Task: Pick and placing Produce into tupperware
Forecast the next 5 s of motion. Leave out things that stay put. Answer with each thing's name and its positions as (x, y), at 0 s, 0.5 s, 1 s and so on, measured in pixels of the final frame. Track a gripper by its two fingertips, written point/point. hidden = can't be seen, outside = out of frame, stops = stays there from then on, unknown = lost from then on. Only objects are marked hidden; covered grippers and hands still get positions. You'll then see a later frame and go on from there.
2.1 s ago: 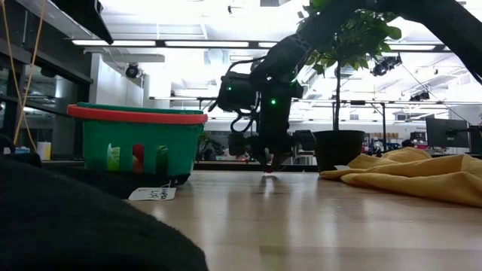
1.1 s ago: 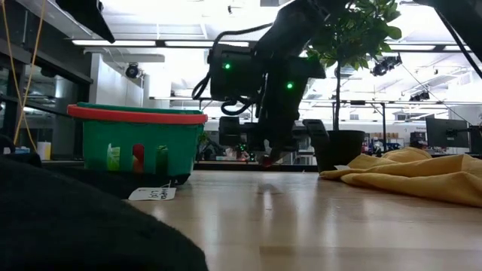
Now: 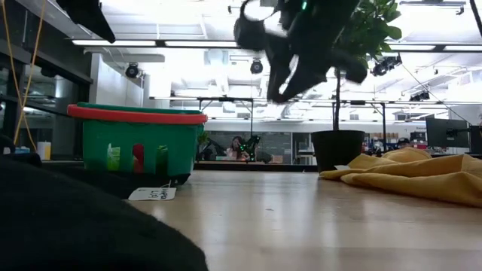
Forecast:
small red produce piece: (276, 99) (279, 24) hidden hidden hidden hidden hidden hidden (178, 20) (172, 52) (167, 55)
robot's left gripper: (111, 27)/(111, 24) (110, 27)/(111, 24) (110, 27)/(111, 23) (110, 26)/(111, 22) outside outside outside outside outside outside outside
robot's right gripper: (270, 103)/(278, 105) (270, 27)/(277, 32) outside outside outside outside outside outside (170, 9)/(171, 17) (169, 49)/(171, 55) (165, 49)/(167, 54)

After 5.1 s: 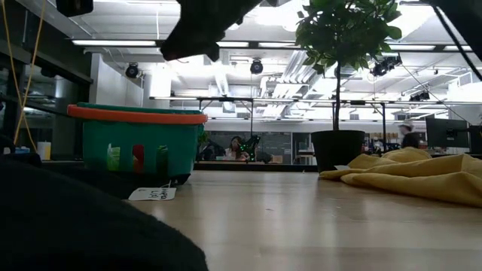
small red produce piece: (166, 55) (161, 72) (162, 86) hidden hidden hidden hidden hidden hidden hidden hidden
robot's right gripper: (163, 53)/(165, 58) (157, 71)/(159, 75) (157, 83)/(159, 87) (156, 106)/(159, 108) (159, 118)/(162, 121) (159, 119)/(162, 121) (157, 117)/(161, 120) (145, 107)/(151, 113) outside/(145, 2) outside outside

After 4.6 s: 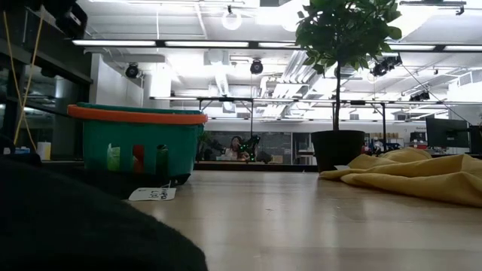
robot's left gripper: outside (111, 3)/outside (124, 33)/(119, 23) (125, 47)/(121, 38) (123, 60)/(117, 51) stops
robot's right gripper: outside outside outside outside outside outside outside outside outside/(382, 14) (388, 9)/(379, 22) (385, 23)/(376, 37)

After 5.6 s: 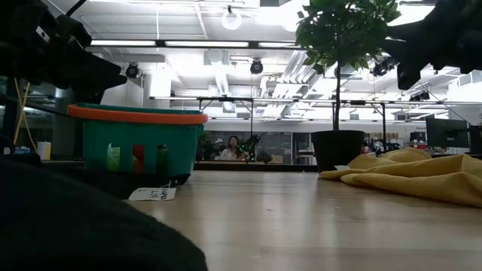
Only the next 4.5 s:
robot's right gripper: (382, 34)/(375, 44) (380, 58)/(374, 67) (380, 66)/(375, 74) stops

